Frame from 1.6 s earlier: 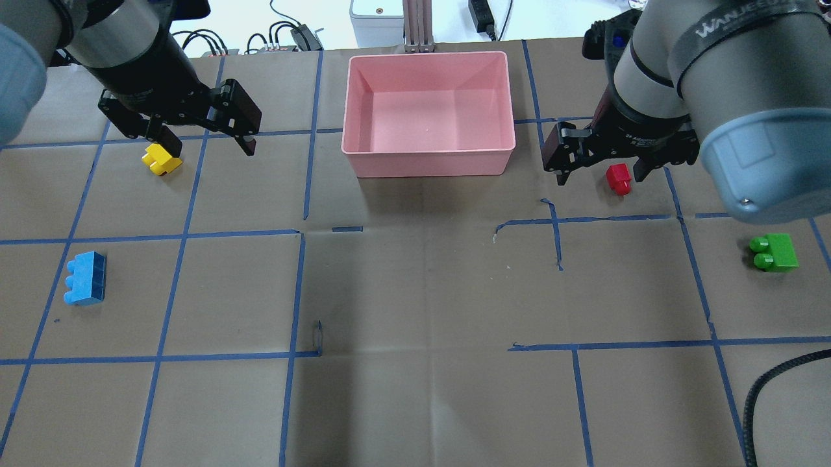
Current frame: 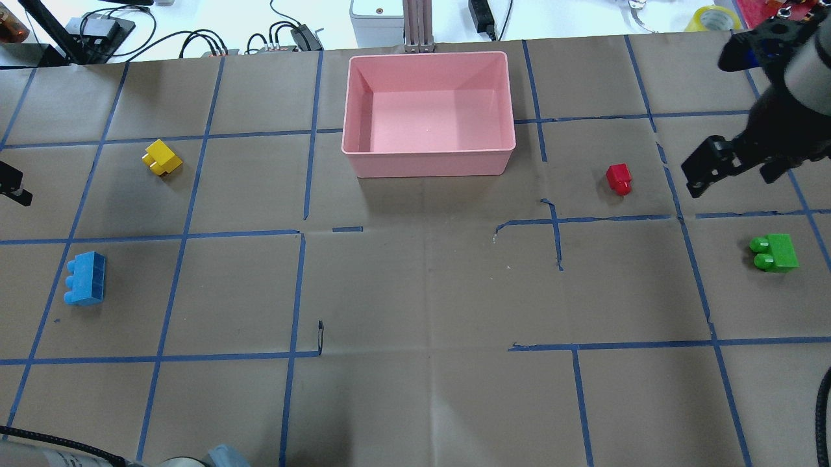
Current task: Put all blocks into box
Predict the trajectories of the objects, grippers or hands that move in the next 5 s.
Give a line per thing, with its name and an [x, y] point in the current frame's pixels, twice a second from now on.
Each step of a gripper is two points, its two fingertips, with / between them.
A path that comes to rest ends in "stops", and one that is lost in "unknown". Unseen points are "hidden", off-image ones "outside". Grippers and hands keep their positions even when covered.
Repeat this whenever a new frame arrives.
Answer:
blue block: [86, 279] [86, 279] [86, 279] [86, 279] [86, 279] [86, 278] [83, 273] [59, 226] [64, 174] [150, 113] [280, 72]
green block: [774, 252] [774, 252] [774, 252] [774, 252] [774, 252] [774, 252] [774, 252] [776, 253] [782, 253] [803, 236] [820, 190]
robot's left gripper: outside/[32, 203] [27, 246]/[75, 237] [51, 272]/[94, 260] [60, 271]/[101, 259] [69, 276]/[109, 263] [75, 277]/[108, 267] [74, 275]/[101, 267] [45, 240]/[75, 232] [38, 169]/[71, 161] [137, 104]/[171, 98] [288, 54]/[322, 53]
robot's right gripper: [691, 190]/[759, 178] [789, 194]/outside [794, 214]/outside [782, 226]/outside [761, 241]/[811, 238] [754, 247]/[802, 244] [751, 249]/[799, 247] [750, 251]/[795, 249] [759, 253]/[790, 252] [784, 238]/[817, 236] [822, 191]/outside

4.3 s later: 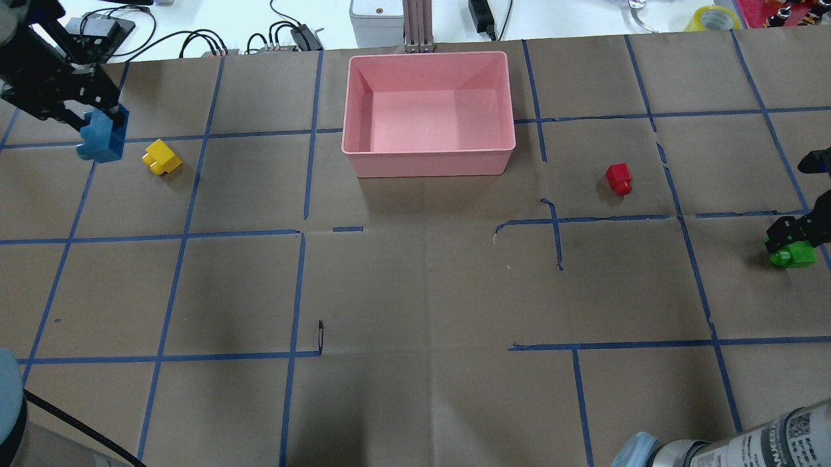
blue block: [103, 134] [248, 70] [341, 83] [393, 110] [404, 127] stops
green block: [792, 250] [827, 206] [800, 156] [721, 118] [624, 106] [544, 111] [463, 115] [431, 120] [442, 121] stops
robot's left gripper: [96, 127]/[129, 120] [238, 60]/[272, 58] [351, 68]/[382, 68] [381, 89]/[409, 90] [361, 62]/[408, 59] [253, 40]/[304, 32] [139, 57]/[189, 46] [75, 86]/[122, 65] [95, 117]/[132, 86] [119, 137]/[151, 106] [138, 156]/[166, 127]
robot's right gripper: [772, 248]/[804, 246] [813, 208]/outside [803, 152]/outside [702, 122]/[729, 115] [594, 89]/[619, 82] [487, 82]/[513, 79] [410, 75]/[435, 73] [398, 69]/[437, 64] [433, 63]/[474, 58] [554, 54]/[603, 48] [603, 120]/[651, 114]

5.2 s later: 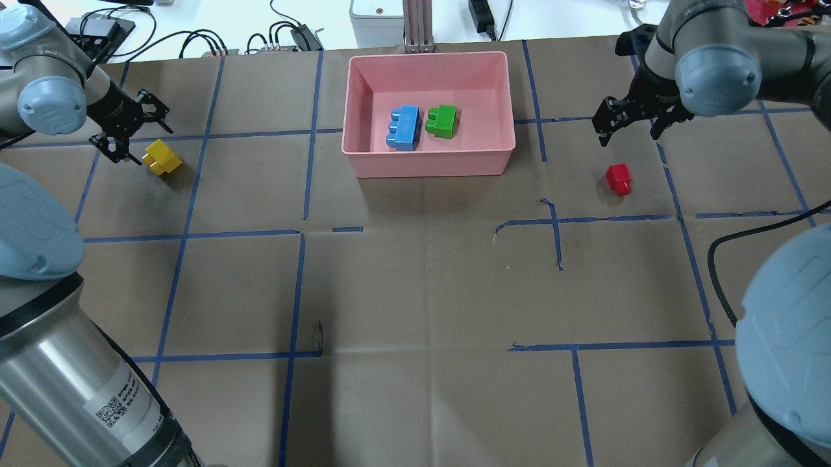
red block: [619, 179] [619, 179] [619, 179] [624, 169] [629, 147] [578, 102] [481, 88] [426, 97] [417, 104] stops
yellow block: [161, 158] [161, 158] [161, 158] [161, 158] [159, 156] [141, 142] [123, 114] [129, 87] [187, 71] [280, 63] [330, 76]
robot's left gripper: [142, 162]/[170, 134] [149, 172]/[177, 144] [152, 173]/[177, 147] [156, 172]/[176, 152] [154, 171]/[172, 152] [139, 161]/[158, 141] [110, 130]/[133, 109] [119, 103]/[146, 85] [170, 81]/[200, 69] [268, 71]/[298, 63] [355, 84]/[385, 77]
robot's right gripper: [603, 143]/[651, 137] [605, 179]/[649, 175] [601, 180]/[645, 178] [608, 182]/[630, 181] [621, 150]/[638, 149] [574, 95]/[592, 96] [456, 88]/[472, 93] [415, 77]/[445, 88] [431, 63]/[472, 77] [521, 72]/[569, 77] [566, 117]/[625, 115]

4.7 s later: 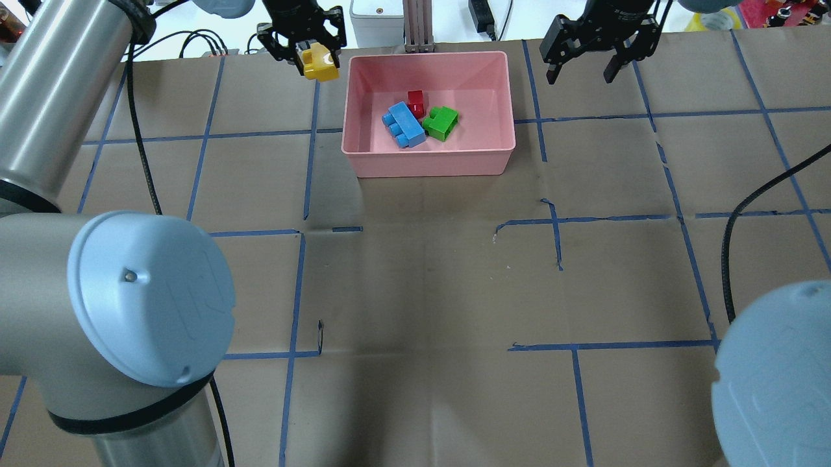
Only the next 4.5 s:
yellow block: [318, 61] [336, 84] [355, 107] [373, 131] stops
robot's left gripper: [306, 72]/[336, 65] [369, 92]/[398, 86] [370, 86]/[407, 78] [330, 55]/[379, 45] [248, 59]/[306, 55] [215, 124]/[279, 121] [204, 144]/[269, 141] [198, 142]/[265, 142] stops
robot's right gripper: [548, 84]/[601, 84] [561, 143]/[622, 141] [538, 191]/[602, 183] [540, 189]/[604, 181] [542, 188]/[608, 179] [545, 182]/[610, 173] [548, 169]/[615, 160] [549, 152]/[617, 143] [551, 151]/[619, 142] [551, 159]/[620, 151]

